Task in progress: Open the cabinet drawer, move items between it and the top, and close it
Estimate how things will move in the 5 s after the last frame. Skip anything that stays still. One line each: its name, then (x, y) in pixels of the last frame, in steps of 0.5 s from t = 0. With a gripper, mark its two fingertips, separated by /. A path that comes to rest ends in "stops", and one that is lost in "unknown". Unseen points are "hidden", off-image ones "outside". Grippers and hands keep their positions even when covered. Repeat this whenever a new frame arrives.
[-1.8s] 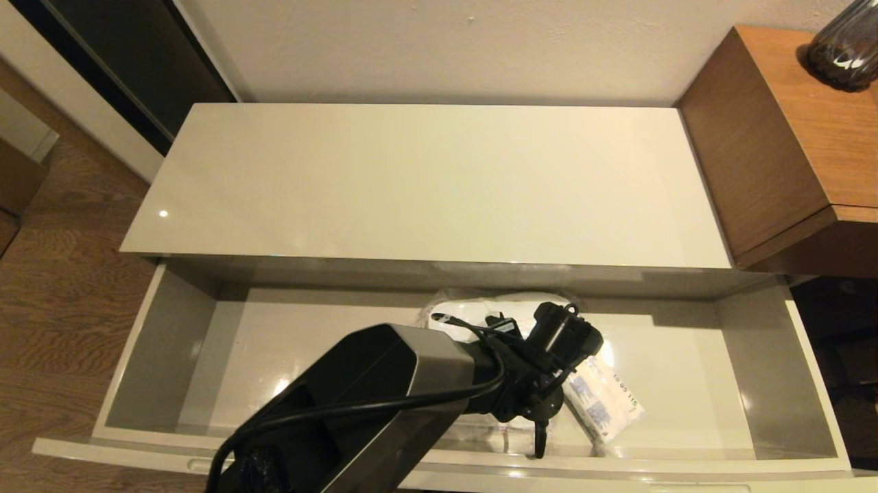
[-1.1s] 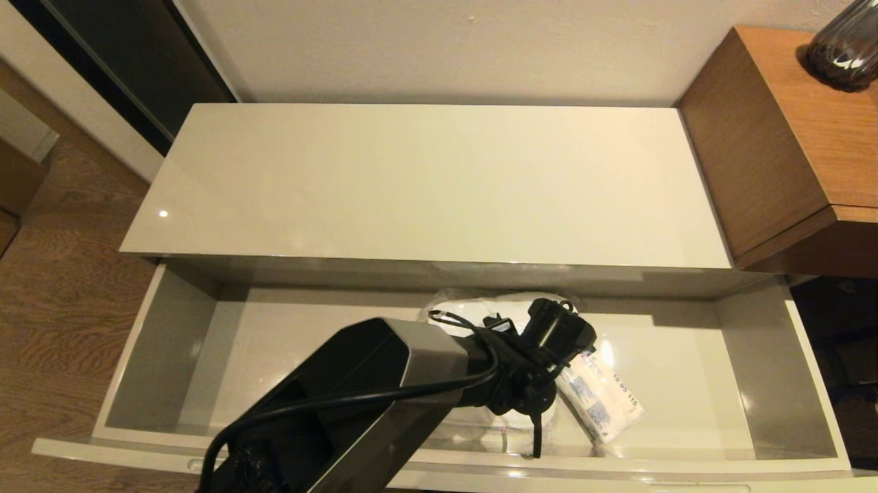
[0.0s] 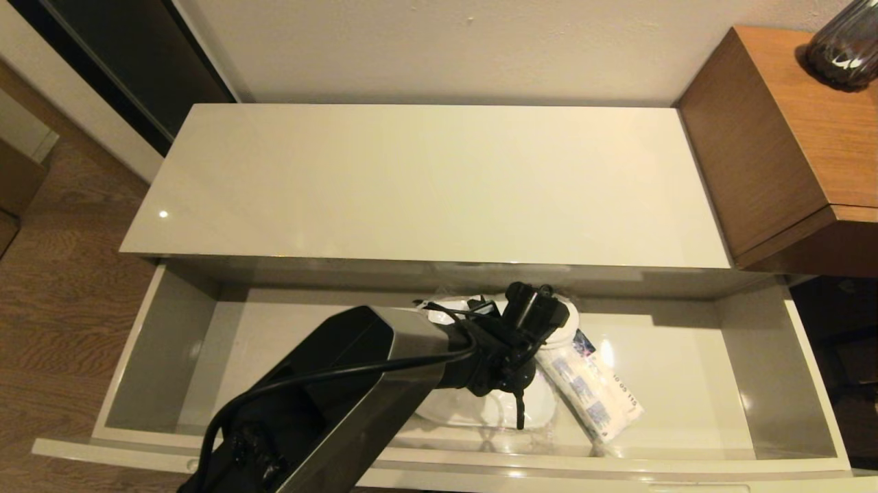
white slippers in plastic wrap: (499, 326) (499, 325) (501, 324) (520, 334) (555, 352) (586, 351) (518, 291) (368, 192) (318, 162) (316, 167) (316, 171)
robot's left gripper: (491, 279)/(514, 329) (496, 289)/(509, 321) (503, 301)/(505, 304) (521, 309)/(523, 313) (558, 339)/(560, 343) (581, 337)/(584, 342) (559, 247)/(563, 251) (384, 159)/(389, 162) (273, 148)/(277, 150) (307, 146)/(311, 149) (283, 136)/(328, 158)

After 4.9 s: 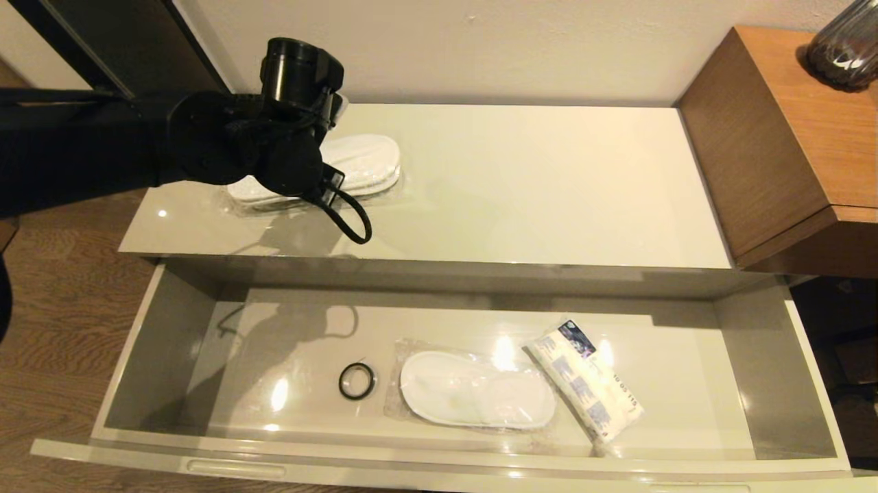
robot's left gripper: (288, 136)/(326, 154) (273, 154)/(336, 187) (194, 234)/(276, 313) (25, 289)/(126, 396) outside/(27, 463) outside outside outside outside outside outside

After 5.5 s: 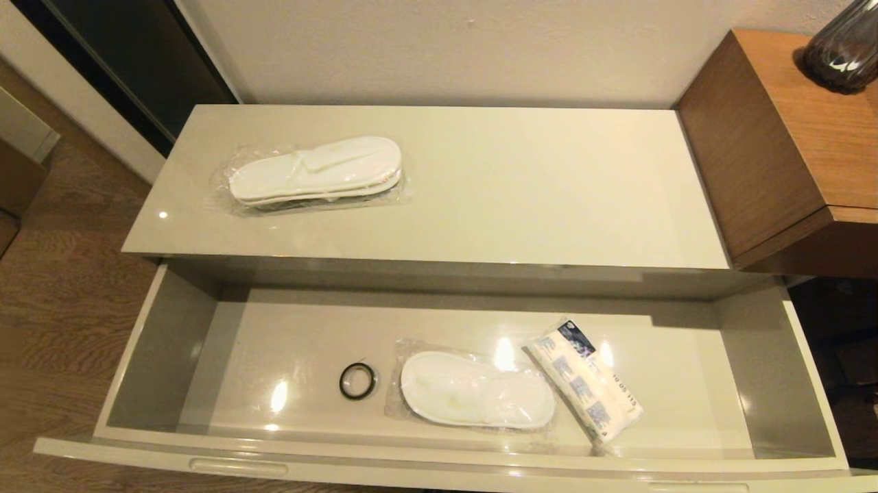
robot's left gripper: outside outside outside outside outside outside outside (132, 463)/(136, 464) (217, 466)/(220, 466) (266, 470)/(269, 469) (273, 486)/(276, 485)

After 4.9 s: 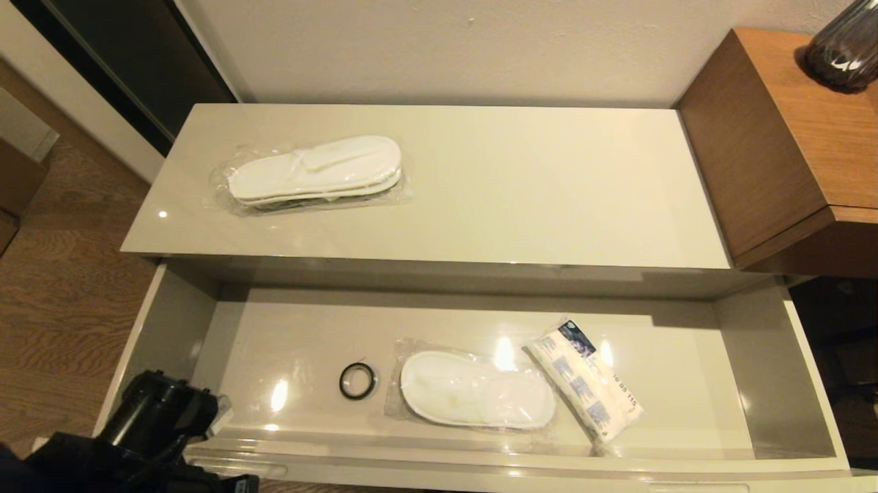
glossy cream cabinet drawer: (466, 373) (466, 360) (468, 317) (470, 283) (471, 274) (471, 270) stops
robot's left gripper: (269, 489)/(272, 488) (296, 439)/(299, 438) (312, 347)/(314, 346) (289, 218)/(291, 216) (188, 179)/(190, 176) outside outside outside outside outside outside

